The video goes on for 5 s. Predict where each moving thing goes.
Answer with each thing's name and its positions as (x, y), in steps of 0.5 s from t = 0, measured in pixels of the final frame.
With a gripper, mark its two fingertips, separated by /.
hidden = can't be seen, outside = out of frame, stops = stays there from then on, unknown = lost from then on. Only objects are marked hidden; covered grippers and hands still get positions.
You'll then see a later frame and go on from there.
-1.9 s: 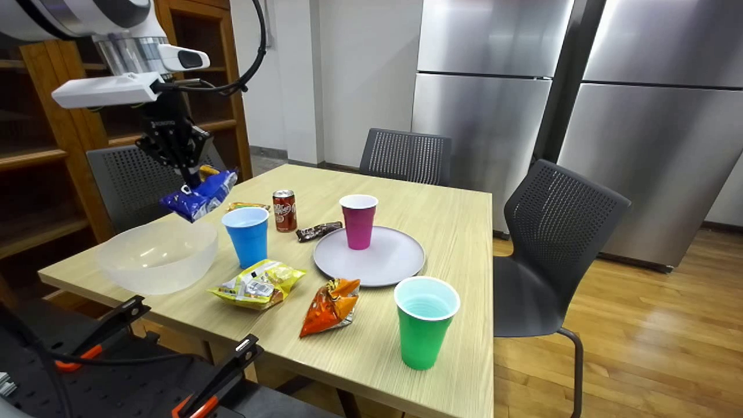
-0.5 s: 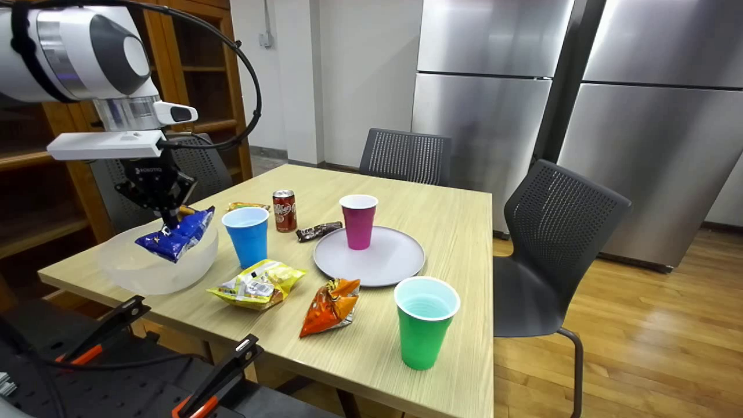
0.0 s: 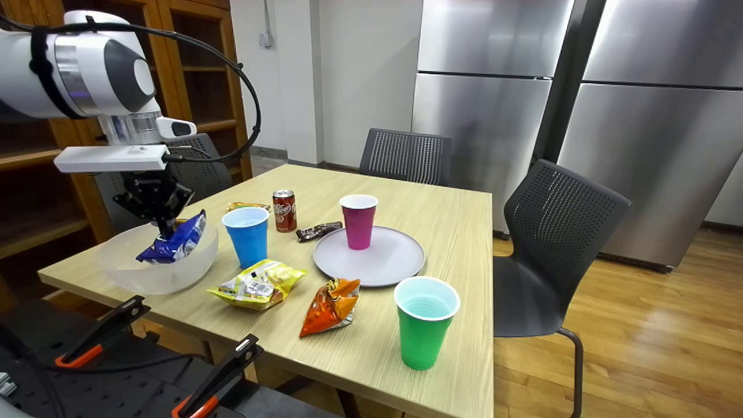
gripper: (169, 235)/(168, 235) (162, 239)/(160, 239) (179, 235)/(148, 238) (189, 223)/(142, 226) (210, 208)/(166, 207) (216, 207)/(173, 205) (221, 209)/(180, 205) (232, 208)/(193, 202) (243, 207)/(205, 201) (244, 218)/(207, 211) (239, 222)/(219, 218)

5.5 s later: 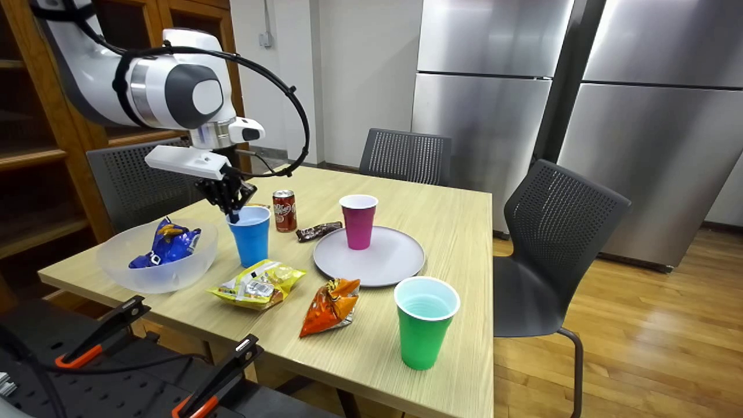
blue plastic cup: (250, 236) (251, 229) (259, 213) (275, 206) (293, 206) (311, 208) (333, 211) (360, 212) (380, 216) (399, 220) (405, 224)
gripper: (234, 221)/(232, 221) (235, 215)/(233, 215) (242, 198)/(240, 198) (260, 184)/(258, 184) (282, 185)/(280, 184) (295, 191)/(293, 191) (318, 193)/(316, 193) (346, 194)/(343, 193) (371, 197)/(368, 197) (386, 204)/(384, 204) (392, 209)/(390, 209)

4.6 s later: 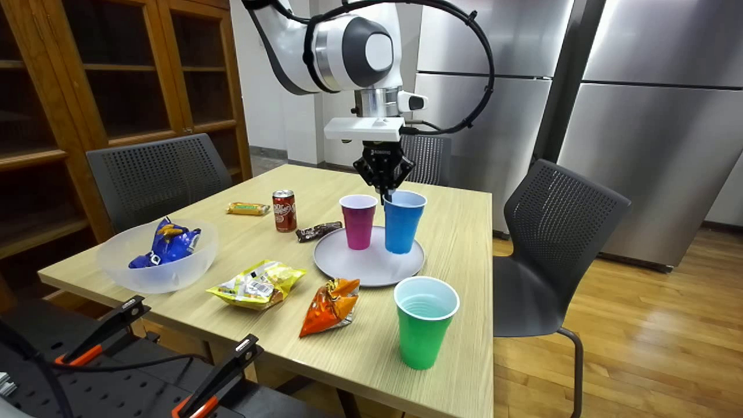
gripper: (388, 205)/(386, 205) (391, 210)/(389, 210) (393, 213)/(391, 213) (398, 214)/(389, 213) (410, 207)/(382, 205) (421, 188)/(385, 187) (423, 177)/(386, 175) (429, 168)/(389, 164) (436, 173)/(393, 166) (444, 197)/(398, 186) (439, 230)/(392, 215)

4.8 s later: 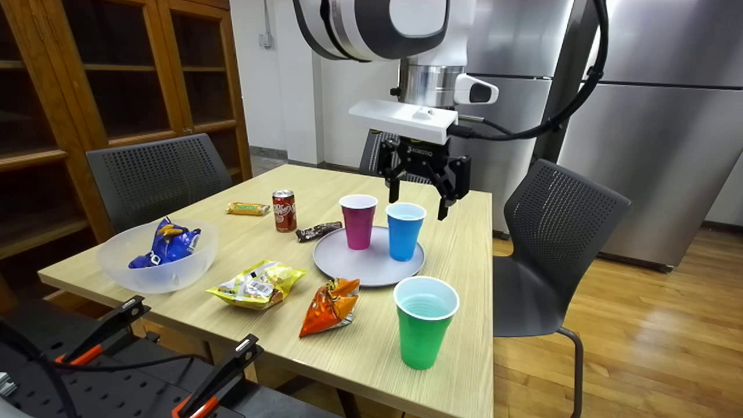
green plastic cup: (425, 320) (425, 320) (425, 320) (425, 320) (423, 319) (420, 313) (414, 292) (402, 262) (387, 242) (380, 237) (377, 239)
gripper: (442, 218)/(395, 204) (433, 247)/(386, 229) (425, 277)/(379, 255) (421, 295)/(376, 272) (407, 299)/(385, 287) (400, 291)/(398, 290) (401, 271)/(399, 270) (389, 240)/(387, 239) (368, 224)/(366, 224) (362, 220)/(360, 219) (360, 225)/(359, 225)

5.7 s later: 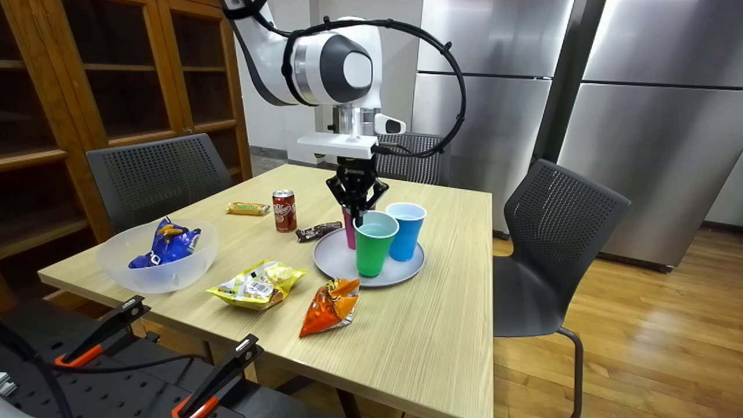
gripper: (358, 226)/(356, 226) (370, 224)/(346, 221) (378, 213)/(339, 209) (369, 213)/(328, 208) (351, 227)/(307, 221) (345, 248)/(297, 241) (349, 263)/(299, 257) (355, 277)/(305, 272) (356, 282)/(306, 278) (355, 285)/(304, 281) (351, 292)/(300, 288)

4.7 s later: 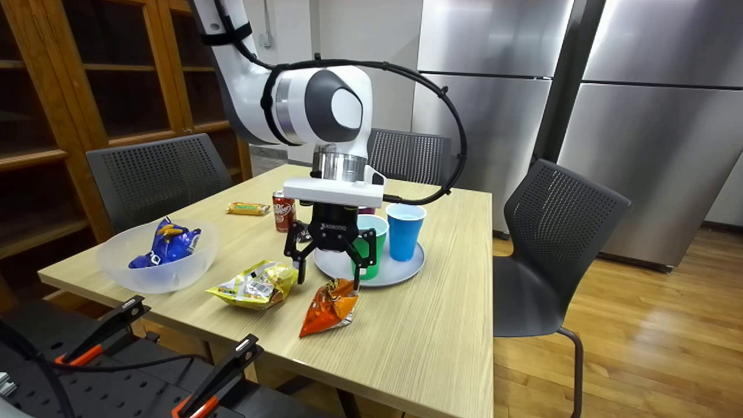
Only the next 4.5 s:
orange snack bag: (331, 307) (331, 307) (331, 307) (331, 308) (331, 307) (331, 303) (327, 292) (316, 274) (302, 252) (286, 232)
gripper: (353, 288)/(303, 284) (350, 294)/(299, 290) (352, 295)/(302, 291) (345, 299)/(312, 296) (332, 299)/(328, 299) (331, 298)/(330, 298) (328, 284)/(328, 284) (316, 266)/(316, 266) (303, 245)/(302, 245) (278, 221)/(277, 222)

